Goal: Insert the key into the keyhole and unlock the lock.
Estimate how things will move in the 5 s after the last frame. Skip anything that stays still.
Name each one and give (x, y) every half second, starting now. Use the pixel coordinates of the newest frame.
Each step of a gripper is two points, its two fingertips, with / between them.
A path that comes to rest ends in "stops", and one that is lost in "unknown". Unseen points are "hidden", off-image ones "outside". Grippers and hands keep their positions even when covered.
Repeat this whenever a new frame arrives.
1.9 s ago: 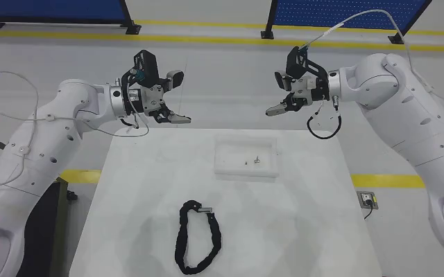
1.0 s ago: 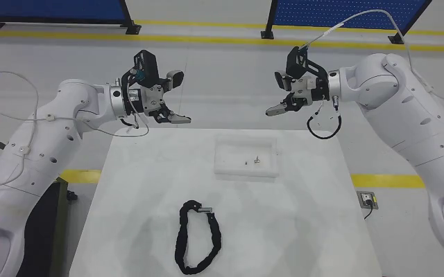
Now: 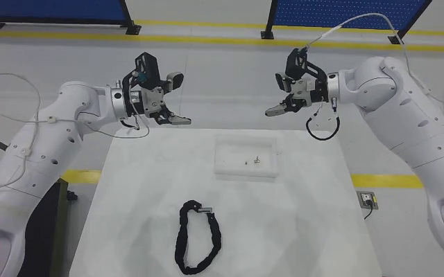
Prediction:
robot's left gripper: (181, 75)/(192, 122) (169, 83)/(181, 128) stops
robot's right gripper: (267, 116)/(273, 81) (263, 134)/(273, 104) (252, 152)/(271, 134) (248, 157)/(272, 155) (248, 157)/(272, 154) (236, 161)/(262, 160) (232, 157)/(260, 156) (237, 160)/(257, 158) (243, 162)/(257, 160) (246, 162)/(257, 161) (250, 162)/(256, 161)

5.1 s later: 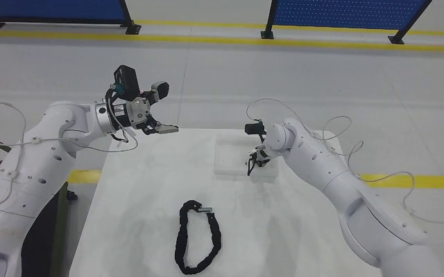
robot's left gripper: (167, 84)/(180, 129) (167, 84)/(180, 129) (167, 84)/(180, 129) (167, 84)/(180, 129) (167, 84)/(180, 129) (167, 84)/(180, 129) (167, 84)/(180, 129) (167, 86)/(180, 130) (184, 123)/(193, 162) (199, 151)/(203, 189) (201, 159)/(204, 195)
robot's right gripper: (251, 162)/(255, 162) (254, 161)/(254, 161) (259, 154)/(259, 153) (262, 158)/(263, 158) (250, 151)/(250, 150) (257, 155)/(257, 155) (279, 145)/(279, 145) stops

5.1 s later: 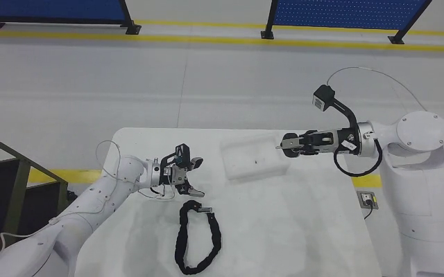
small silver key with ring: (284, 146) (284, 146) (284, 146) (284, 146) (284, 146) (284, 147) (287, 157) (289, 165) (288, 168) (289, 174) (290, 180)
black sleeved chain lock: (198, 236) (198, 236) (198, 236) (197, 237) (197, 237) (204, 231) (217, 215) (224, 204) (226, 200) (236, 193) (251, 187)
robot's left gripper: (201, 159)/(204, 195) (207, 179)/(204, 219) (204, 187)/(200, 228) (206, 193)/(203, 224) (209, 204)/(209, 204) (217, 201)/(217, 201) (225, 199)/(225, 200) (235, 189)/(234, 190) (234, 188)/(234, 189) (239, 169)/(239, 170) (262, 167)/(262, 168)
robot's right gripper: (279, 145)/(279, 145) (279, 145)/(279, 145) (279, 145)/(279, 145) (279, 145)/(279, 145) (279, 145)/(279, 145) (279, 145)/(279, 145) (280, 156)/(280, 156) (284, 166)/(284, 166) (284, 166)/(284, 166) (276, 170)/(276, 170) (282, 180)/(283, 180)

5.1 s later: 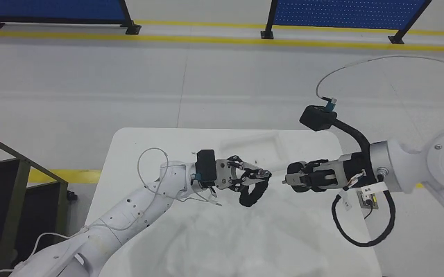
small silver key with ring: (291, 181) (289, 182) (286, 179) (284, 178) (283, 177) (285, 177) (284, 176) (282, 176) (280, 175) stops
black sleeved chain lock: (255, 186) (254, 184) (260, 186) (264, 188) stops
robot's left gripper: (264, 168)/(264, 168) (263, 168)/(264, 168) (270, 166)/(270, 167) (276, 169)/(277, 170) (280, 171)/(280, 172) (281, 171)/(281, 172) (281, 171)/(281, 172) (281, 171)/(281, 172) (279, 169)/(279, 170) stops
robot's right gripper: (284, 180)/(285, 179) (284, 180)/(284, 179) (278, 178)/(278, 178) (281, 177)/(282, 177) (280, 174)/(281, 174) (284, 174)/(285, 173) (282, 175)/(283, 174) (280, 173)/(281, 173) (279, 173)/(280, 172) (278, 172)/(279, 172) (280, 168)/(280, 168)

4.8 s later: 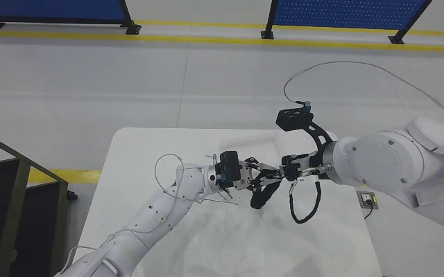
small silver key with ring: (279, 172) (279, 171) (280, 171) (276, 189) (275, 221) (285, 232) (289, 237) stops
black sleeved chain lock: (265, 186) (265, 185) (266, 184) (265, 184) (258, 183) (244, 183) (235, 185) (231, 188) (227, 191) stops
robot's left gripper: (280, 168)/(280, 169) (280, 166)/(280, 167) (279, 166)/(279, 166) (278, 165)/(278, 166) (268, 155)/(268, 156) (249, 155)/(249, 156) (242, 165)/(242, 166) (231, 170)/(231, 171) stops
robot's right gripper: (279, 169)/(280, 169) (279, 168)/(280, 167) (278, 167)/(279, 167) (274, 168)/(280, 167) (278, 162)/(278, 162) (286, 171)/(287, 171) (298, 206)/(309, 206) (291, 236)/(309, 239) (285, 237)/(301, 243) (288, 234)/(306, 241) (289, 235)/(302, 241)

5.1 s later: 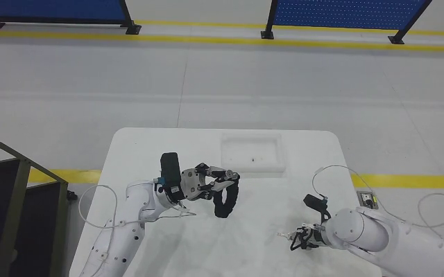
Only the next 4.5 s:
small silver key with ring: (289, 237) (288, 236) (281, 204) (279, 187) (277, 170) (273, 159) (266, 146) (262, 144) (264, 146) (265, 151)
black sleeved chain lock: (226, 194) (226, 192) (226, 190) (216, 188) (206, 186) (194, 188) (195, 191) (194, 188) (195, 188) (196, 191)
robot's left gripper: (231, 170)/(231, 171) (231, 170)/(231, 171) (231, 170)/(231, 171) (229, 169)/(229, 169) (208, 167)/(208, 168) (194, 167)/(195, 167) stops
robot's right gripper: (289, 235)/(302, 241) (293, 237)/(294, 237) (281, 200)/(281, 200) (276, 167)/(277, 167) (276, 167)/(277, 167) (274, 153)/(274, 153) (261, 140)/(261, 140) (260, 142)/(260, 142) (261, 145)/(261, 145) (264, 148)/(265, 148)

